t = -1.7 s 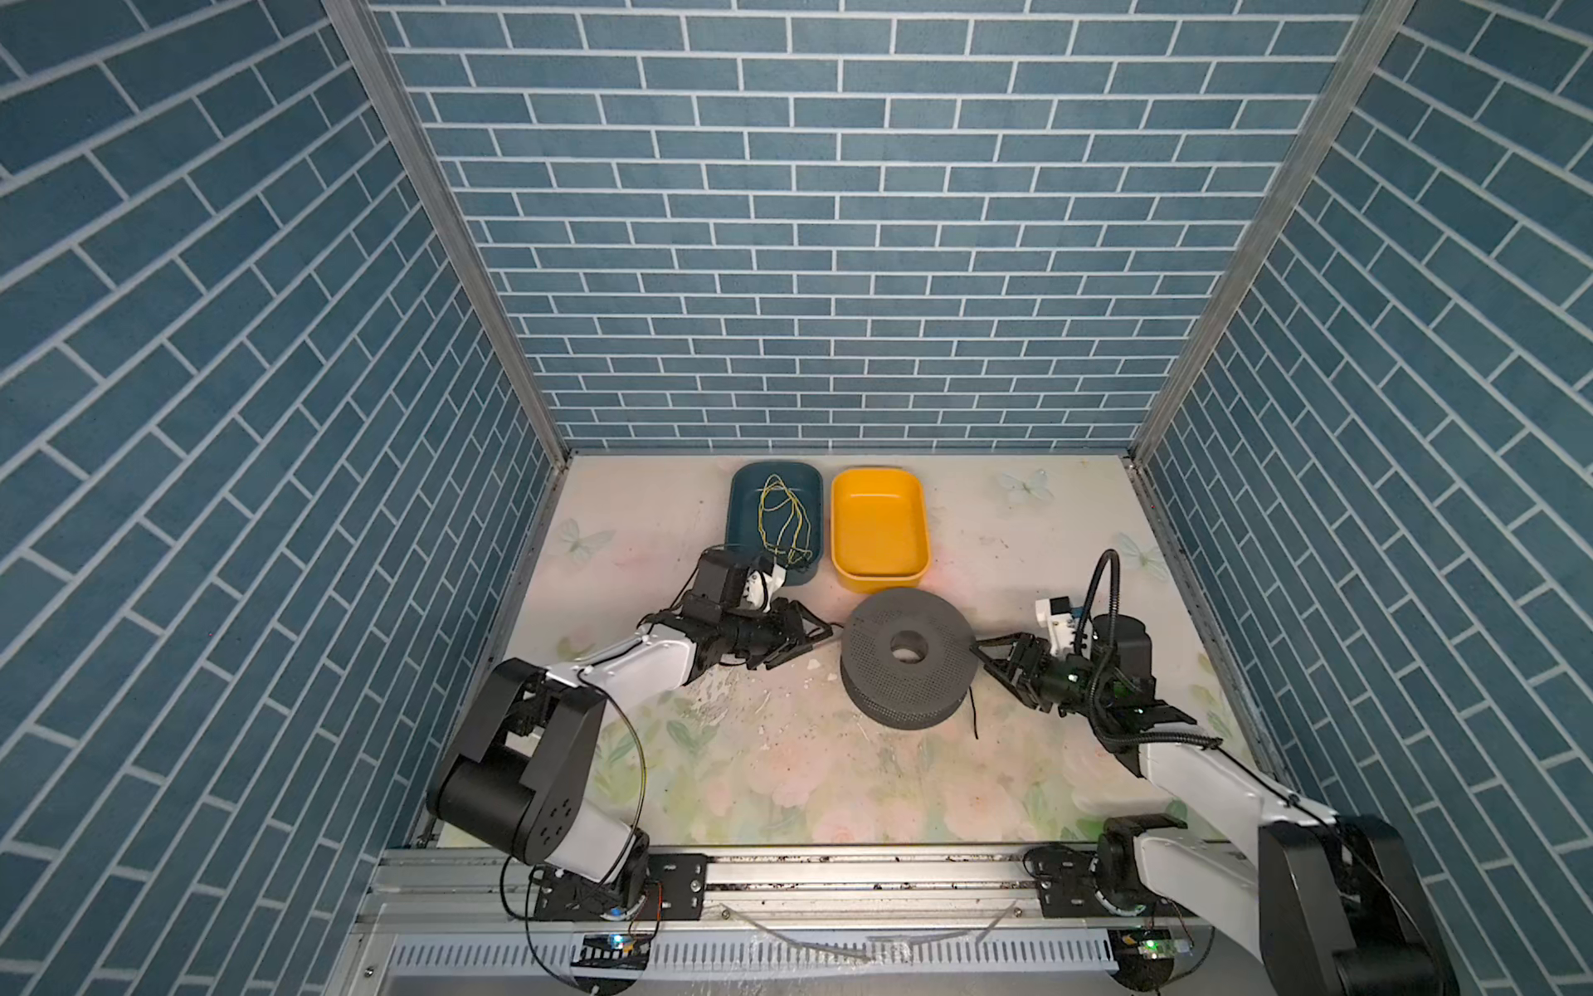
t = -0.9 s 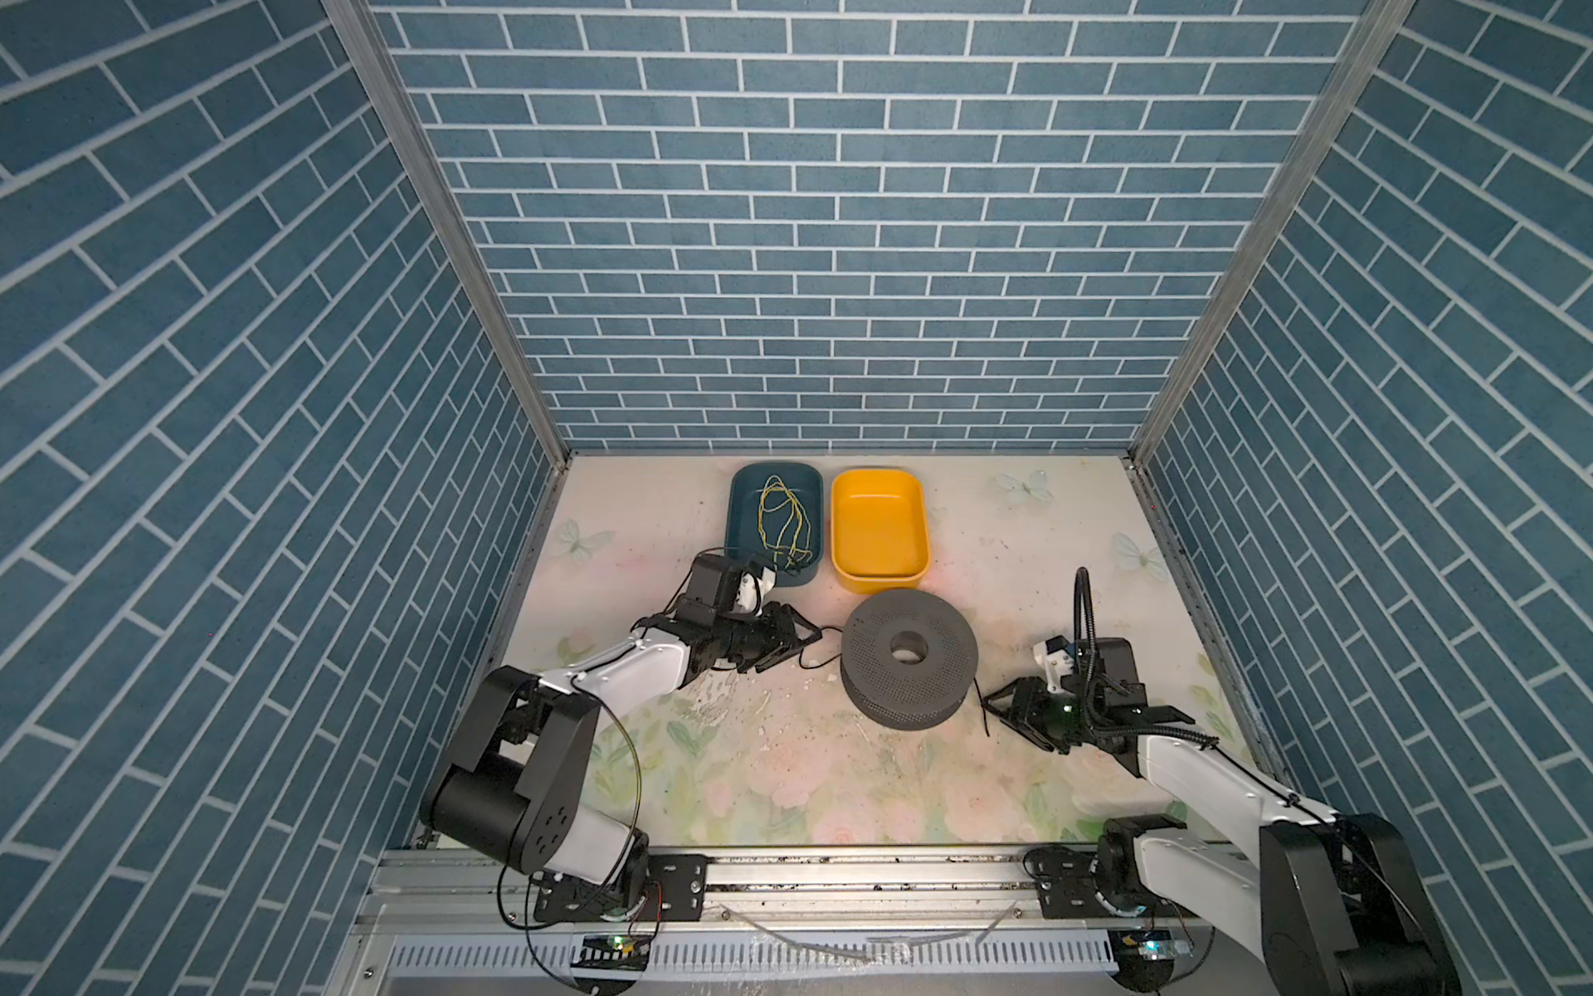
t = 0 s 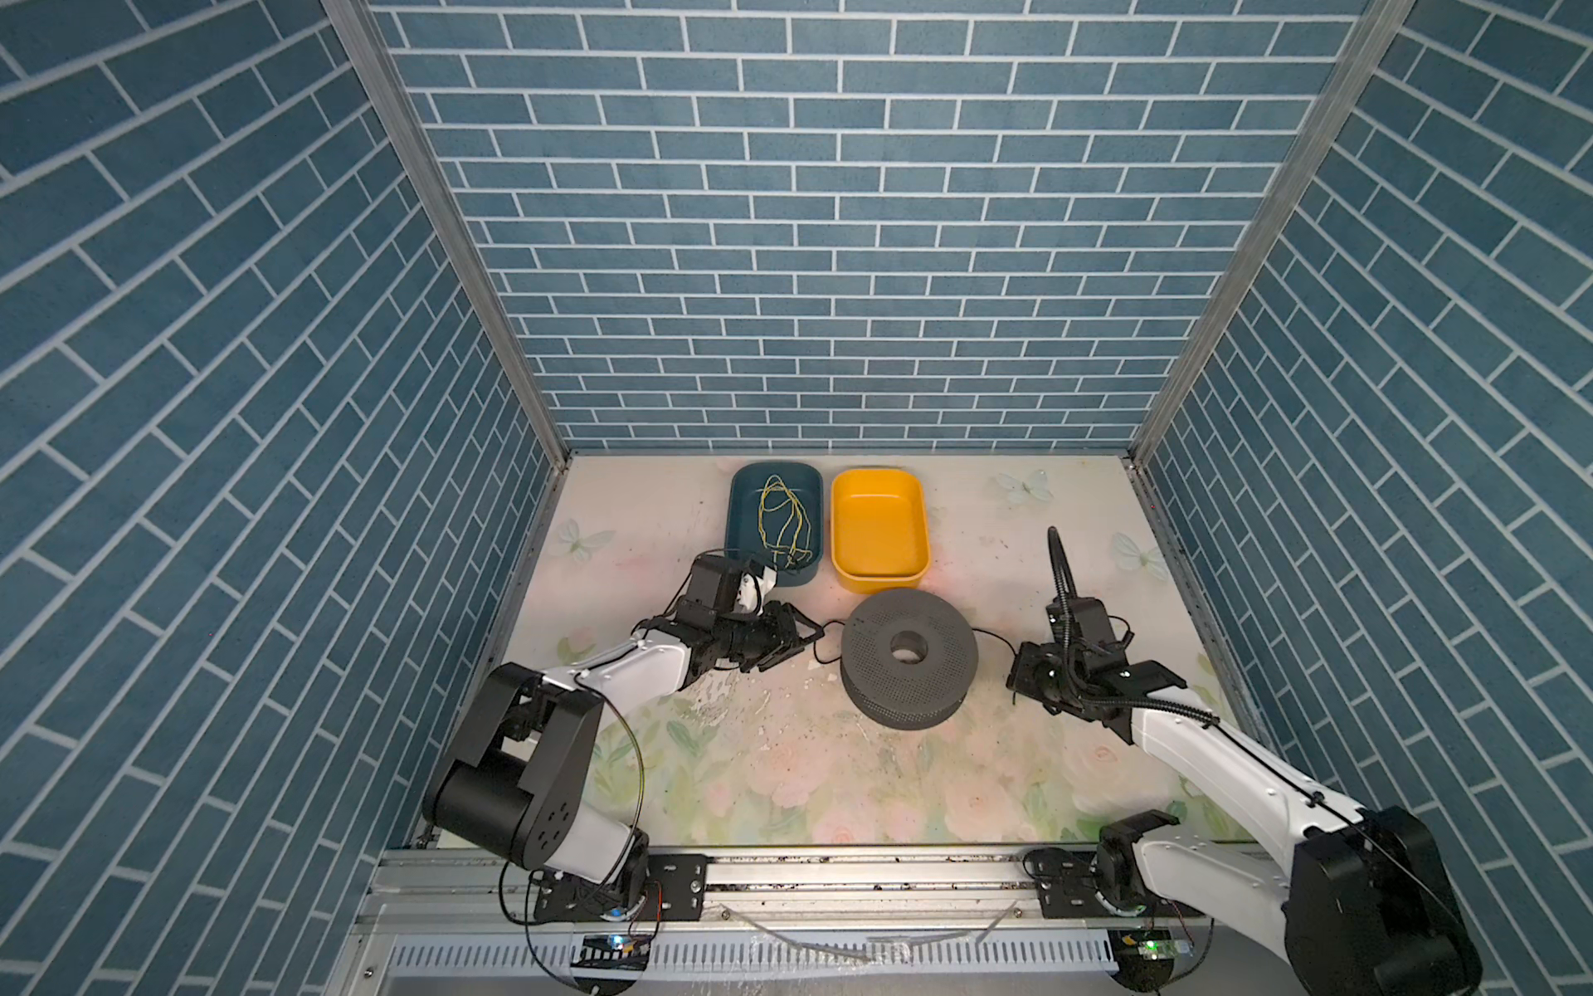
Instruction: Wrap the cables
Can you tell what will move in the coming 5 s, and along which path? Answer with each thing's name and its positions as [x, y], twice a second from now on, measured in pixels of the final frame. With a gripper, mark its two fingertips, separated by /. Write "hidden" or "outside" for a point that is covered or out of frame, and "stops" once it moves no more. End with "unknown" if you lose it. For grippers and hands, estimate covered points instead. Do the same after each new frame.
thin black cable: [901, 645] [879, 645] [856, 645] [834, 645] [844, 666] [882, 694] [911, 706] [899, 692] [886, 677] [890, 681] [905, 686]
robot's left gripper: [805, 645]/[822, 633] [804, 650]/[822, 637] [796, 644]/[813, 632] [775, 631]/[791, 618] [770, 635]/[785, 623] [775, 634]/[790, 621] [790, 620]/[806, 608] [789, 619]/[805, 607] [771, 612]/[789, 600] [748, 617]/[765, 604] [749, 618]/[767, 605]
robot's right gripper: [1015, 672]/[1017, 673] [1042, 655]/[1043, 655] [944, 585]/[944, 585] [881, 622]/[882, 622] [849, 674]/[849, 674] [976, 729]/[976, 729] [1084, 743]/[1086, 743] [1021, 605]/[1022, 605] [897, 557]/[898, 556] [804, 637]/[805, 636] [895, 760]/[896, 760]

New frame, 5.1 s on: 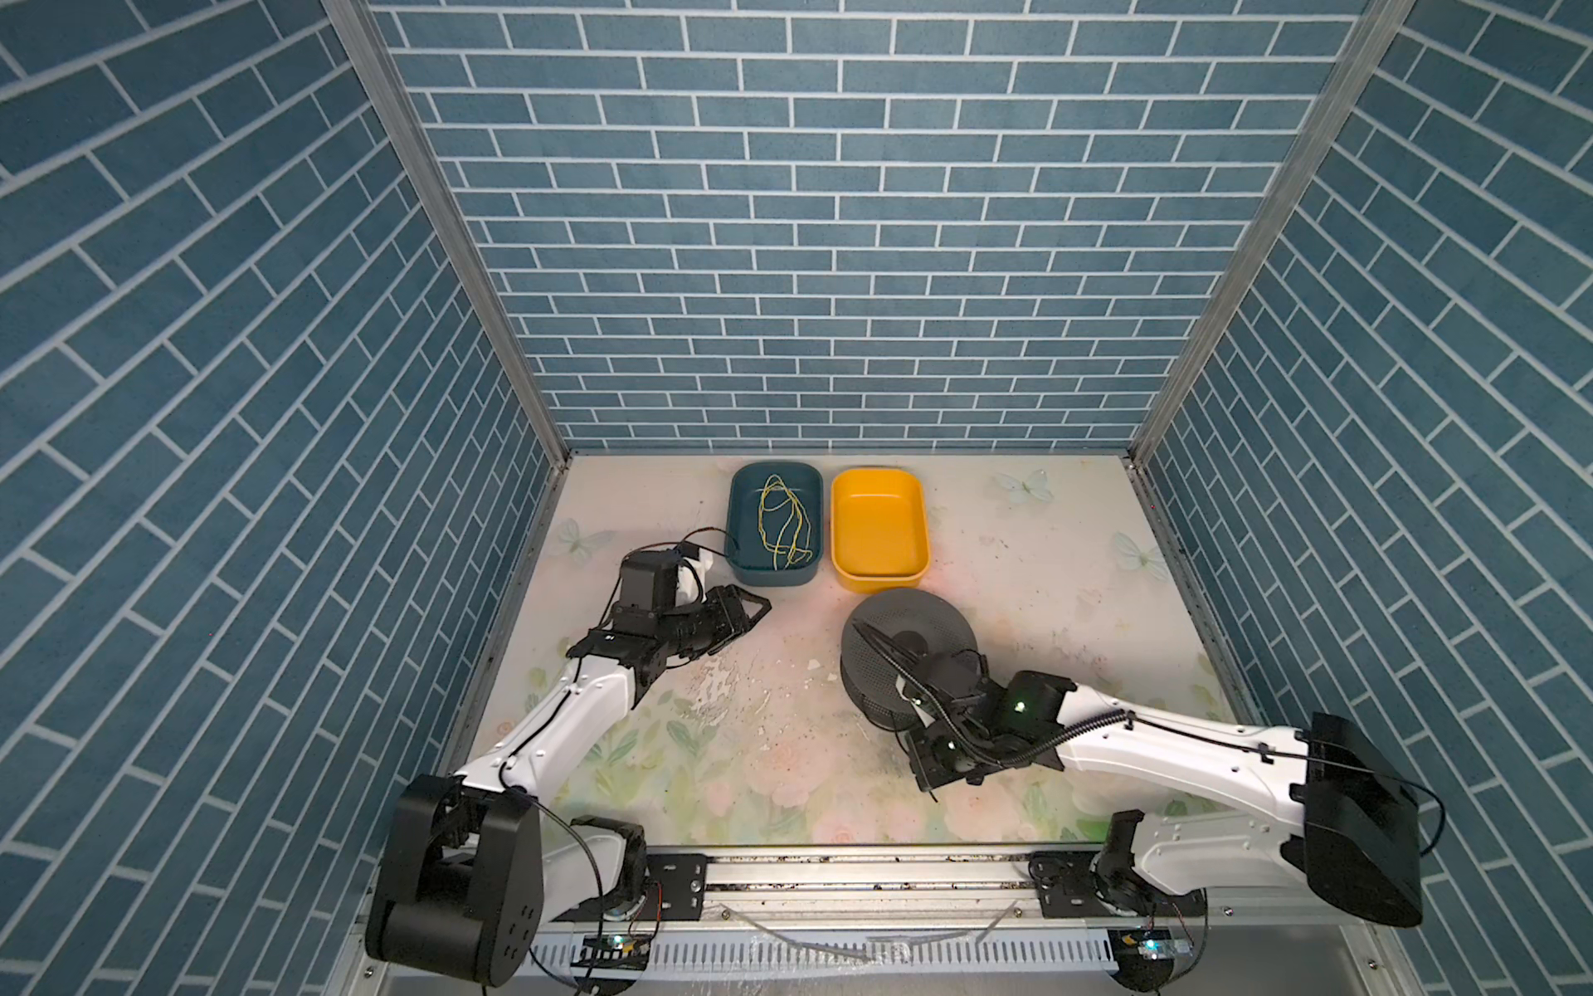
robot's left gripper: [752, 619]/[770, 606] [773, 631]/[793, 619] [777, 625]/[797, 614] [790, 630]/[809, 619] [798, 630]/[817, 621] [802, 640]/[821, 630] [798, 642]/[818, 632] [741, 582]/[790, 565] [636, 586]/[694, 582] [618, 596]/[677, 596] [607, 601]/[668, 594]
robot's right gripper: [913, 768]/[914, 768] [961, 742]/[962, 742] [979, 704]/[980, 704] [982, 685]/[984, 685] [966, 668]/[969, 669] [958, 662]/[979, 667] [965, 656]/[1013, 668] [1002, 611]/[1067, 624] [1047, 579]/[1113, 584] [1059, 591]/[1122, 596] [1075, 582]/[1137, 595]

